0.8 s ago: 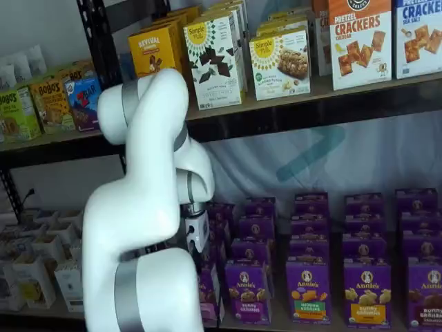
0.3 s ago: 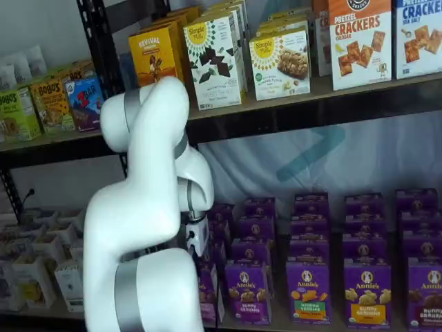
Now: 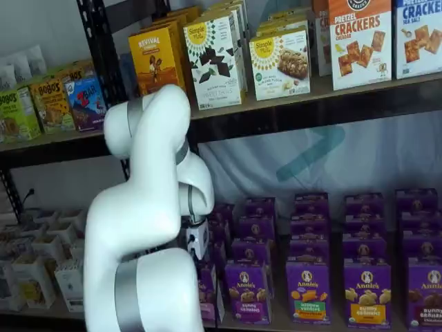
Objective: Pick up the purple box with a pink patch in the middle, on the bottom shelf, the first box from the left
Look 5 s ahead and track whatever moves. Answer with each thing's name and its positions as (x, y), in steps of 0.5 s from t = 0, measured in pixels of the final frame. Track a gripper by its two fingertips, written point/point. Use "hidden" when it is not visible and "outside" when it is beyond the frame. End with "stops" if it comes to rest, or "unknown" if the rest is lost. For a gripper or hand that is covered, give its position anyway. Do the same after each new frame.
gripper: (198, 276)/(205, 256) (200, 281)/(207, 261) (202, 286)/(209, 266) (203, 287)/(209, 270) (204, 287)/(209, 272) (204, 286)/(208, 275) (204, 286)/(208, 275) (205, 285)/(208, 277) (205, 285)/(208, 278) (205, 284)/(208, 275) (203, 279)/(206, 270)

